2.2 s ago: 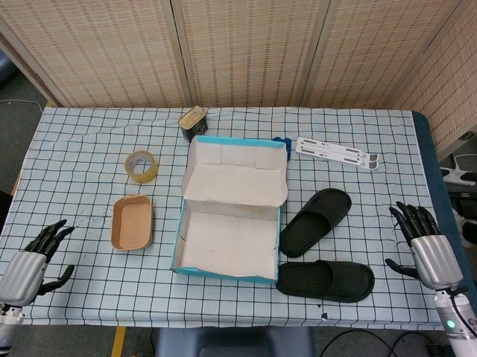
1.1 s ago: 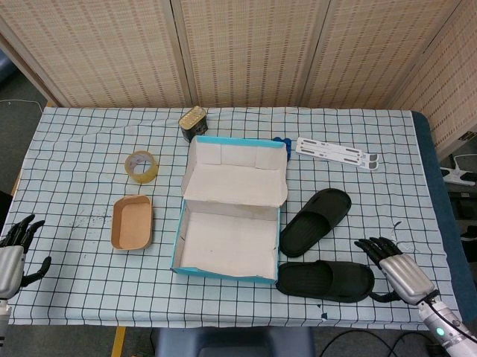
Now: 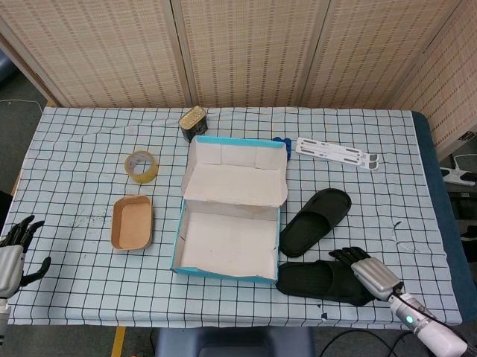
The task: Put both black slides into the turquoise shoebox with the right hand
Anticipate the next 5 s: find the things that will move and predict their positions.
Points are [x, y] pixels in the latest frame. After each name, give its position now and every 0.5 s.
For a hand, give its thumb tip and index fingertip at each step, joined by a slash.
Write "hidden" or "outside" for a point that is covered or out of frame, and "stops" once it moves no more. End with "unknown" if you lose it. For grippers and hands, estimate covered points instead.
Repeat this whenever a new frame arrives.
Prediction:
black slide: [326, 281] [326, 281] [325, 281] [327, 274] [330, 265] [313, 255] [270, 247] [236, 246] [229, 245] [226, 245] [225, 249]
right robot hand: [351, 302]/[329, 254] [341, 304]/[318, 257] [336, 302]/[313, 257] [336, 295]/[317, 253] [337, 288]/[321, 244] [321, 279]/[303, 234] [281, 270]/[259, 226] [248, 268]/[226, 225] [241, 267]/[220, 225] [237, 267]/[216, 225] [236, 271]/[216, 230]

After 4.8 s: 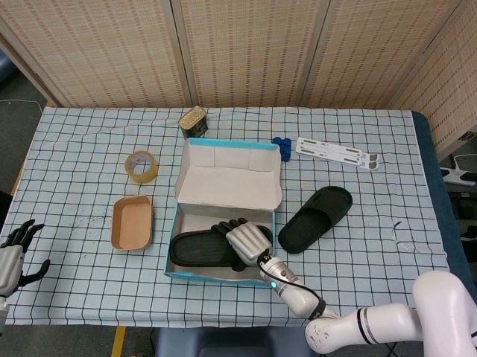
black slide: [221, 247] [230, 253] [232, 249] stops
right robot hand: [233, 268]/[212, 228] [241, 274]/[221, 234] [245, 269]/[220, 226] [265, 258]/[245, 211] [313, 248]/[300, 199] [352, 241]/[335, 195] [356, 230]/[340, 187] [347, 229]/[328, 189] [345, 231]/[323, 191] [340, 228]/[315, 193] [335, 227]/[310, 195]

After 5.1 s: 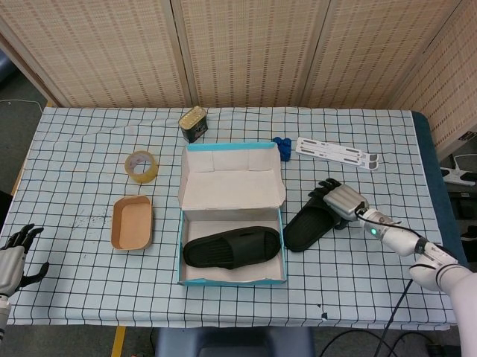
black slide: [232, 248] [232, 248] [231, 248] [231, 248] [231, 248] [231, 248] [231, 248] [230, 251] [231, 260] [241, 266] [253, 271]
black slide: [319, 217] [320, 219] [326, 215] [340, 195] [325, 185] [258, 196] [226, 209] [215, 221] [214, 229] [223, 234] [238, 238]
turquoise shoebox: [232, 214] [232, 214] [231, 214] [231, 214] [231, 214] [231, 214] [231, 214] [228, 216] [225, 219] [230, 221] [237, 223]
right robot hand: [335, 227]/[309, 195] [336, 227]/[316, 198] [340, 225]/[322, 197] [342, 215]/[331, 185] [325, 209]/[324, 176] [279, 219]/[265, 181] [245, 228]/[230, 193] [229, 242]/[215, 212] [229, 254]/[212, 224] [237, 259]/[222, 229] [248, 261]/[236, 231]

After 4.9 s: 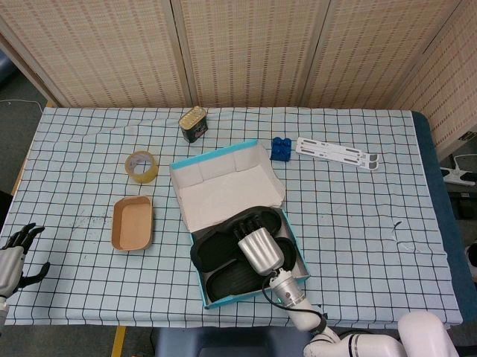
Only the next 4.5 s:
black slide: [251, 271] [259, 270] [249, 267] [249, 267] [249, 267] [248, 268] [253, 267] [257, 267] [260, 264] [260, 264]
black slide: [236, 238] [246, 238] [233, 236] [234, 235] [234, 235] [235, 237] [241, 234] [247, 231] stops
turquoise shoebox: [236, 223] [241, 222] [229, 220] [229, 220] [229, 220] [229, 221] [234, 220] [241, 218] stops
right robot hand: [247, 261]/[235, 231] [253, 259]/[242, 228] [251, 256]/[236, 219] [249, 255]/[231, 221] [237, 257]/[225, 234] [229, 261]/[213, 238] [233, 262]/[219, 241] [236, 260]/[224, 241] [245, 251]/[232, 225] [351, 226]/[347, 209]

